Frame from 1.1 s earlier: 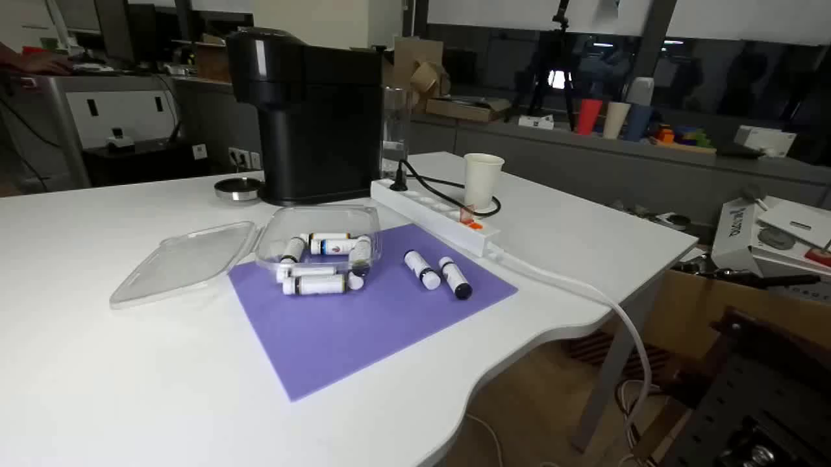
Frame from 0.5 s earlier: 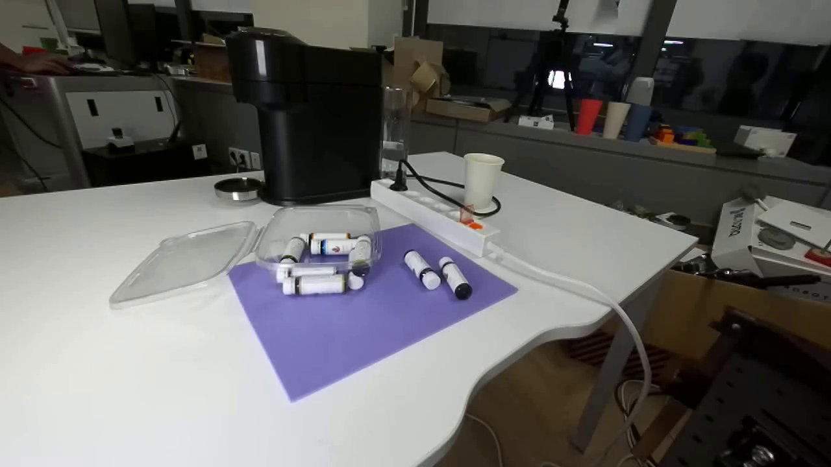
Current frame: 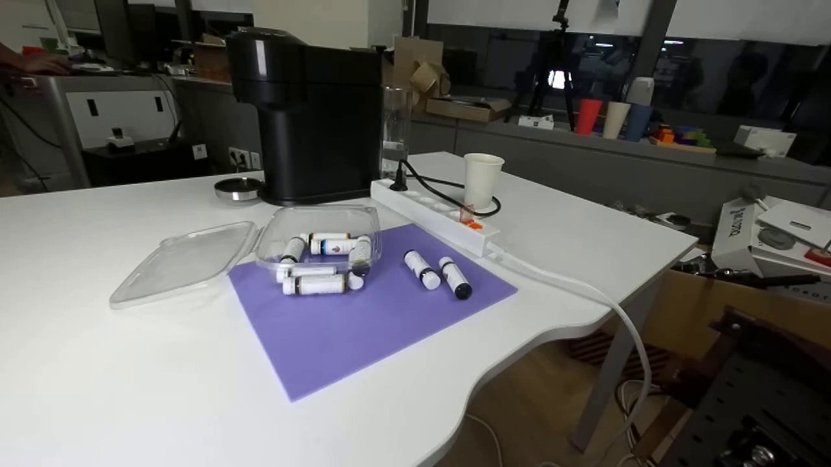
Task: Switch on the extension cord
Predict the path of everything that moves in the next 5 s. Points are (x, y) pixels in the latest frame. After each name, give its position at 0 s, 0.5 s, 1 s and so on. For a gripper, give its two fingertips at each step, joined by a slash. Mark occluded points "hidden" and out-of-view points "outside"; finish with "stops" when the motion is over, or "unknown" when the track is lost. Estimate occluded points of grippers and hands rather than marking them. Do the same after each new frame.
black robot gripper: outside (451, 40)/(528, 49) (467, 72)/(535, 78) (466, 95)/(523, 98) (474, 151)/(502, 149) (493, 175)/(502, 173) (494, 186)/(499, 185) (486, 198)/(492, 198) (483, 211)/(488, 211) (483, 218)/(488, 218) (479, 221)/(484, 221)

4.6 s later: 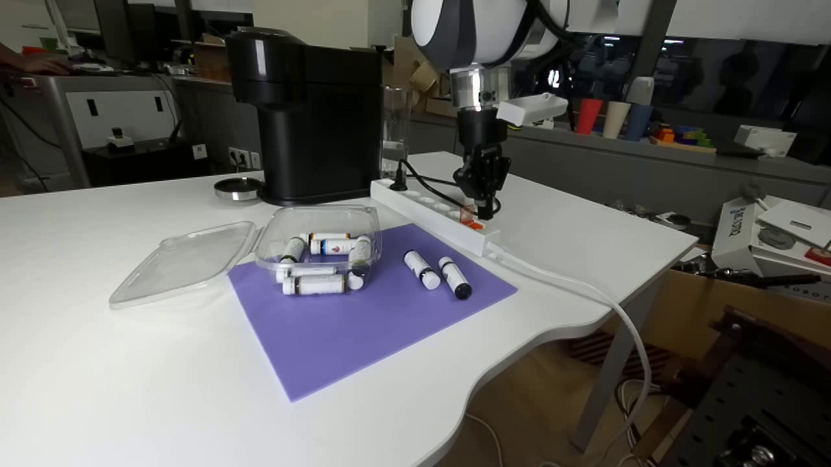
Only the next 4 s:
black robot gripper: (483, 219)/(488, 219) (478, 222)/(483, 222) (474, 224)/(479, 224) (476, 225)/(481, 225) (478, 227)/(483, 227) (478, 226)/(483, 226) (473, 213)/(479, 213) (468, 201)/(475, 201) (465, 193)/(473, 193)

